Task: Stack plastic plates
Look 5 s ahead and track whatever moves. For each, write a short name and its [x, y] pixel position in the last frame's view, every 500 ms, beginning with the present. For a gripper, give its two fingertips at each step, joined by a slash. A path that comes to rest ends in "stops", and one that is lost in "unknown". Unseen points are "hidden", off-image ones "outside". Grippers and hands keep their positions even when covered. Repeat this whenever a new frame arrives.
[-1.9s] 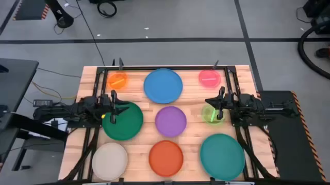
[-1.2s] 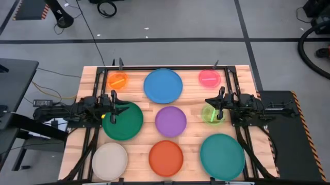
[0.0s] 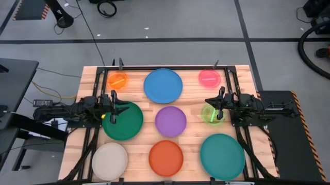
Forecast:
robot's left gripper: [130, 103]/[130, 107] [130, 103]/[130, 107] [127, 100]/[127, 104] [130, 106]/[129, 110] [142, 133]/[141, 137] [135, 173]/[134, 178] [117, 163]/[120, 167] [132, 138]/[136, 145] [134, 132]/[138, 138] [134, 133]/[137, 139] [136, 135]/[136, 135]

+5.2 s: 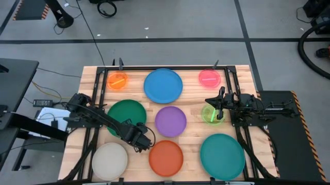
dark green plate: [126, 119] [141, 113] [166, 109] [170, 108] [175, 107] [175, 102] [183, 98] [199, 102] [213, 130] [222, 152] [225, 155]
robot's left gripper: [135, 135]/[135, 136] [140, 134]/[140, 135] [154, 125]/[154, 126] [157, 122]/[157, 122] [160, 122]/[160, 122] [161, 115]/[161, 116] [153, 106]/[150, 114] [141, 86]/[142, 94] [141, 96]/[142, 103] [133, 118]/[131, 125] [130, 118]/[129, 126]
robot's right gripper: [205, 100]/[205, 99] [208, 95]/[208, 94] [197, 106]/[197, 104] [191, 122]/[189, 115] [188, 124]/[186, 118] [186, 120]/[186, 119] [187, 117]/[187, 116] [202, 121]/[202, 121] [209, 153]/[209, 152] [221, 174]/[221, 173] [220, 176]/[220, 176]

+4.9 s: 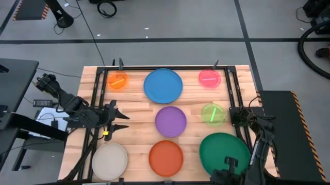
dark green plate: [225, 156] [225, 152] [220, 149] [219, 147] [218, 147] [218, 146] [218, 147] [218, 149] stops
robot's left gripper: [130, 119]/[129, 126] [130, 117]/[130, 125] [129, 117]/[129, 124] [129, 116]/[129, 124] [132, 121]/[132, 129] [131, 124]/[131, 131] [133, 118]/[133, 126] [135, 118]/[136, 125] [137, 120]/[137, 126] [143, 125]/[143, 132] [140, 139]/[138, 147]
robot's right gripper: [220, 177]/[220, 177] [220, 171]/[220, 171] [218, 172]/[219, 170] [218, 165]/[219, 162] [212, 164]/[214, 161] [215, 161]/[216, 159] [208, 162]/[208, 160] [207, 165]/[207, 163] [208, 158]/[209, 156] [184, 145]/[184, 141] [184, 144]/[183, 136]

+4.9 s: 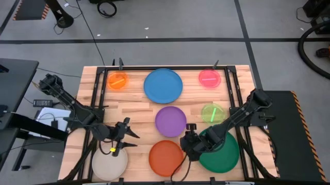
purple plate: [171, 121] [169, 120] [171, 120] [173, 119] [171, 129] [168, 145] [166, 157] stops
robot's left gripper: [140, 138]/[138, 146] [142, 139]/[140, 146] [142, 138]/[140, 146] [140, 135]/[138, 143] [140, 135]/[138, 143] [137, 128]/[135, 135] [141, 131]/[139, 138] [143, 145]/[140, 153] [128, 163]/[129, 169] outside [118, 179]/[122, 182]
robot's right gripper: [183, 145]/[183, 137] [181, 134]/[180, 127] [181, 135]/[179, 130] [180, 133]/[180, 132] [179, 138]/[179, 138] [180, 159]/[180, 158] [180, 165]/[180, 165] [181, 167]/[178, 165] [186, 167]/[181, 161] [188, 157]/[184, 150] [197, 149]/[194, 142]

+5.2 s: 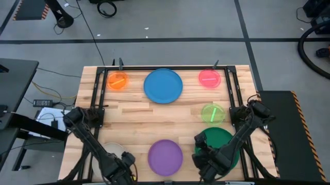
white plate: [110, 161] [110, 161] [110, 161] [110, 161] [109, 161] [113, 159] [139, 148] [160, 153] [166, 154] [168, 159] [167, 156]
robot's left gripper: [123, 170]/[126, 174] [122, 168]/[128, 172] [122, 168]/[128, 172] [121, 165]/[126, 169] [121, 167]/[126, 170] [122, 170]/[122, 170] [139, 162]/[139, 163] [156, 168]/[155, 169] [152, 167]/[152, 168] [154, 167]/[154, 168] [155, 166]/[155, 166]
robot's right gripper: [199, 150]/[196, 143] [202, 157]/[200, 149] [202, 159]/[200, 152] [202, 160]/[201, 152] [204, 161]/[202, 154] [206, 159]/[204, 152] [206, 153]/[204, 146] [206, 152]/[205, 145] [205, 144]/[205, 136] [205, 143]/[204, 136] [201, 149]/[200, 142]

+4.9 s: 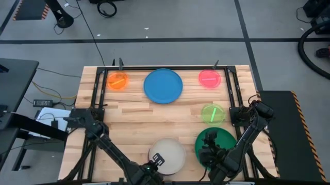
white plate: [168, 156] [166, 156] [164, 159] [164, 159] [164, 159] [165, 159] [165, 158] [166, 158] [175, 146] [199, 140] [222, 145]
robot's left gripper: [155, 166]/[155, 166] [157, 165]/[156, 167] [149, 165]/[147, 171] [145, 164]/[144, 170] [146, 161]/[145, 167] [147, 156]/[147, 163] [141, 151]/[142, 157] [141, 150]/[141, 157] [137, 145]/[138, 152] [142, 137]/[144, 143] [146, 136]/[148, 142]
robot's right gripper: [203, 146]/[202, 138] [193, 161]/[190, 153] [184, 166]/[180, 159] [182, 172]/[177, 165] [184, 169]/[178, 162] [184, 165]/[178, 158] [184, 164]/[178, 159] [182, 164]/[179, 162] [180, 160]/[179, 159] [209, 160]/[209, 159] [220, 163]/[220, 162]

